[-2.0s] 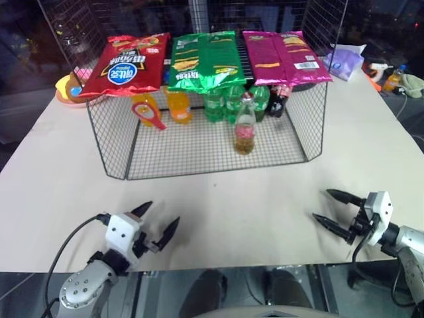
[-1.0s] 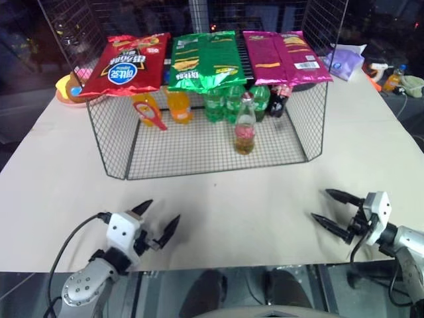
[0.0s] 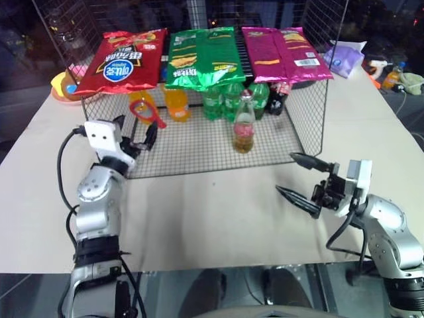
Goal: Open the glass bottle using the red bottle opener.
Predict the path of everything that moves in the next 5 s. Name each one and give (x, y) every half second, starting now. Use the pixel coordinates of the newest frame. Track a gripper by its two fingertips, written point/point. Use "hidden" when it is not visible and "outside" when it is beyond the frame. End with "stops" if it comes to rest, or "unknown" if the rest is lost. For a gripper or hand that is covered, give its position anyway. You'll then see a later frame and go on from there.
red bottle opener: (147, 113) (146, 113) (144, 115) (145, 114) (178, 135) (226, 162) (239, 171) (240, 172) (243, 170) (280, 156) (317, 145)
left gripper: (125, 115)/(156, 121) (142, 104)/(172, 110) (141, 103)/(152, 105) (148, 105)/(154, 102) (187, 127)/(192, 127) (239, 157)/(244, 159) (252, 166)/(258, 168) (253, 168)/(259, 171) (246, 168)/(258, 182) (237, 149)/(249, 165) (227, 111)/(250, 127)
right gripper: (290, 154)/(275, 185) (290, 155)/(275, 185) (290, 157)/(274, 187) (288, 158)/(272, 188) (274, 164)/(259, 188) (247, 175)/(235, 196) (234, 188)/(225, 205) (235, 192)/(229, 202) (236, 189)/(233, 193) (269, 173)/(266, 176) (299, 159)/(295, 162)

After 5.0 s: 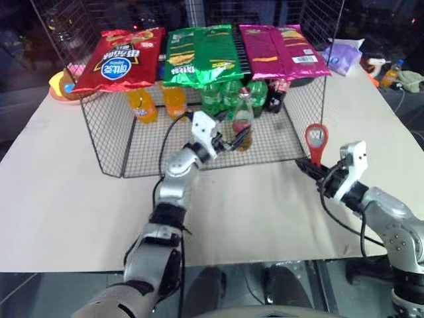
red bottle opener: (317, 145) (317, 148) (309, 150) (304, 149) (299, 147) (296, 149) (294, 146) (289, 146) (287, 145) (285, 144) (244, 137)
glass bottle: (243, 122) (241, 121) (239, 123) (220, 142) (203, 165) (201, 168) (201, 168) (202, 168) (203, 168) stops
red and silver bottle cap: (244, 91) (241, 88) (240, 92) (218, 111) (198, 134) (195, 143) (195, 143) (195, 143) (196, 143) (201, 141) (202, 142)
left gripper: (227, 111)/(250, 127) (235, 108)/(256, 120) (233, 114)/(255, 123) (212, 132)/(237, 142) (194, 152)/(221, 163) (190, 146)/(226, 161) (191, 144)/(231, 159) (189, 142)/(229, 158) (189, 140)/(219, 157) (194, 143)/(213, 151) (194, 145)/(211, 151)
right gripper: (299, 159)/(295, 162) (299, 161)/(296, 163) (293, 162)/(290, 164) (289, 160)/(285, 162) (284, 158)/(280, 161) (281, 159)/(278, 162) (280, 156)/(276, 160) (276, 157)/(273, 160) (274, 155)/(271, 159) (273, 154)/(269, 158) (243, 139)/(237, 144)

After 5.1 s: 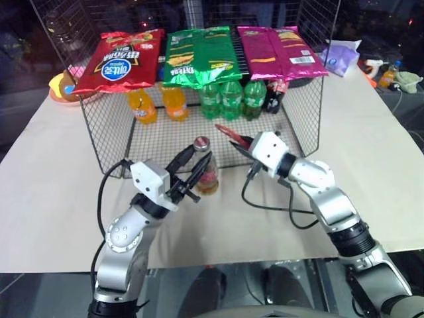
red bottle opener: (233, 136) (211, 140) (209, 141) (209, 138) (212, 135) (213, 134) (215, 133) (219, 131) (222, 126) (229, 116) (232, 119)
glass bottle: (205, 168) (204, 168) (203, 169) (203, 168) (206, 165) (210, 161) (213, 160) (217, 157) stops
red and silver bottle cap: (201, 142) (199, 142) (198, 143) (199, 142) (201, 140) (204, 138) (207, 137) (211, 136) stops
left gripper: (194, 145)/(211, 152) (192, 144)/(210, 151) (191, 145)/(209, 151) (191, 144)/(209, 150) (194, 143)/(211, 149) (195, 143)/(213, 149) (197, 142)/(215, 147) (202, 140)/(220, 146) (204, 138)/(222, 145) stops
right gripper: (235, 135)/(229, 141) (213, 134)/(214, 144) (209, 134)/(212, 142) (210, 121)/(209, 127) (212, 113)/(212, 120) (213, 111)/(213, 117) (215, 109)/(215, 115) (220, 106)/(219, 112) (224, 105)/(223, 112) (233, 102)/(231, 109) (236, 108)/(232, 114)

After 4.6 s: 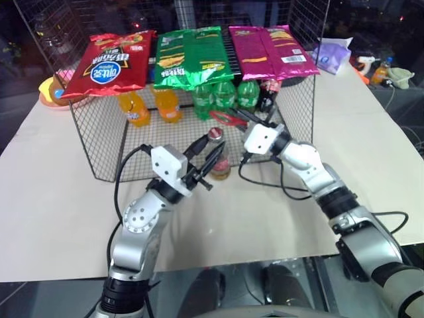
red bottle opener: (229, 119) (232, 118) (236, 117) (236, 118) (235, 120) (233, 129) (230, 138) (229, 138) (227, 131) (238, 118) (251, 121)
glass bottle: (218, 156) (218, 157) (217, 157) (218, 160) (219, 163) stops
left gripper: (207, 135)/(225, 142) (206, 136)/(224, 143) (206, 138)/(223, 144) (206, 139)/(223, 146) (208, 141)/(225, 148) (209, 141)/(226, 149) (210, 142)/(227, 149) stops
right gripper: (235, 108)/(231, 113) (237, 107)/(233, 115) (238, 107)/(234, 116) (238, 109)/(234, 118) (237, 112)/(234, 122) (234, 121)/(232, 130) (230, 129)/(230, 139) (229, 125)/(229, 133) (230, 109)/(229, 115) (241, 103)/(238, 110) (252, 121)/(245, 127)

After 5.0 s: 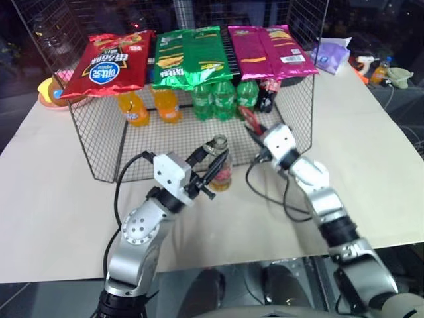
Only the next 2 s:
red bottle opener: (251, 121) (244, 136) (244, 142) (259, 162) (256, 188)
left gripper: (213, 142)/(229, 150) (209, 142)/(234, 159) (206, 142)/(235, 164) (184, 158)/(214, 177) (162, 183)/(192, 198)
right gripper: (252, 121)/(245, 127) (239, 139)/(234, 144) (236, 147)/(232, 152) (258, 165)/(250, 173) (298, 187)/(284, 205)

